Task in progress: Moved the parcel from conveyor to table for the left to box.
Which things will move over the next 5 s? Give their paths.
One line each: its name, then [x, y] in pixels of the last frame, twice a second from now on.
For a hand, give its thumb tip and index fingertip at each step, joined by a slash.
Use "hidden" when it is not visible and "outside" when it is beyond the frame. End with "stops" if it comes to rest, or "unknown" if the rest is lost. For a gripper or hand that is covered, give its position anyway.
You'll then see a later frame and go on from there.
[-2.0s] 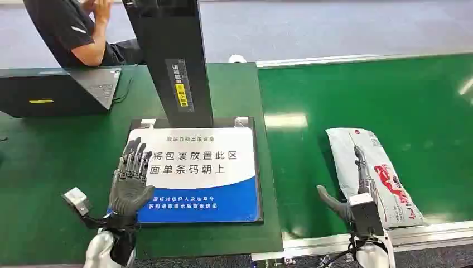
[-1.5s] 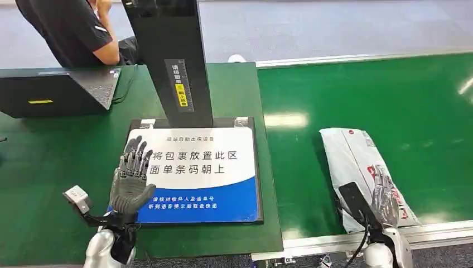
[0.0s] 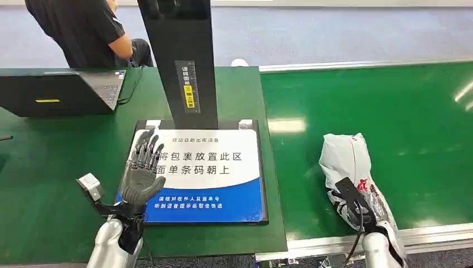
white plastic parcel with red print: [356, 185] [371, 169] [386, 161] [340, 147] [273, 159] [201, 178] [202, 169] [198, 170] stops
left robot hand: [163, 178]/[162, 144] [160, 178]/[159, 144] [157, 175]/[155, 141] [152, 173]/[151, 139] [150, 173]/[148, 138] [148, 174]/[146, 137] [149, 175]/[149, 138] [147, 174]/[146, 138] [145, 177]/[143, 141] [143, 181]/[141, 144] [141, 184]/[138, 147]
right robot hand: [330, 192]/[361, 185] [351, 179]/[375, 178] [367, 174]/[390, 176] [327, 172]/[351, 150] [270, 187]/[287, 163] [209, 206]/[216, 185] [209, 198]/[212, 174] [211, 207]/[217, 162] [250, 207]/[268, 155] [289, 206]/[319, 149] [307, 205]/[342, 145]

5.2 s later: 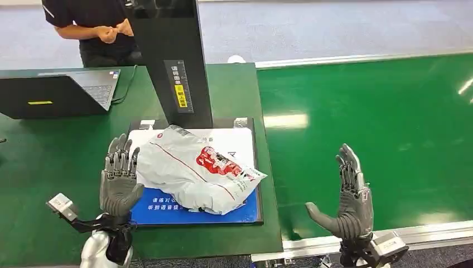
white plastic parcel with red print: [197, 172] [197, 172] [197, 172] [197, 172] [196, 172] [193, 174] [178, 174] [101, 164] [50, 174] [27, 180] [21, 190]
left robot hand: [141, 186]/[137, 148] [142, 185]/[139, 148] [143, 184]/[140, 147] [163, 184]/[146, 150] [175, 190]/[170, 158] [182, 192]/[184, 167] [170, 189]/[169, 174] [103, 181]/[94, 161] [52, 186]/[43, 166] [23, 191]/[13, 173] [10, 200]/[2, 179]
right robot hand: [308, 204]/[344, 145] [309, 206]/[345, 147] [308, 207]/[345, 148] [310, 207]/[346, 148] [307, 205]/[343, 148] [306, 204]/[341, 148] [307, 205]/[341, 149] [312, 211]/[348, 155] [318, 212]/[358, 157] [320, 213]/[360, 158] [318, 214]/[356, 158]

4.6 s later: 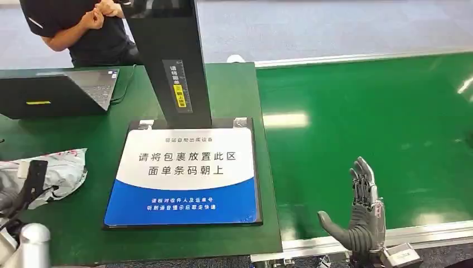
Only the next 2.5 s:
white plastic parcel with red print: [22, 181] [21, 192] stops
white plastic parcel with red print: hidden [472, 133] [470, 135] [470, 140] [468, 145] [467, 149]
left robot hand: [18, 192]/[7, 174] [8, 202]/[1, 180] [15, 198]/[0, 176] [111, 185]/[103, 154] [176, 173]/[174, 139] [188, 169]/[185, 137]
right robot hand: [321, 213]/[360, 158] [318, 214]/[355, 158] [317, 215]/[353, 158] [309, 199]/[348, 146] [293, 183]/[329, 131] [282, 182]/[312, 128]

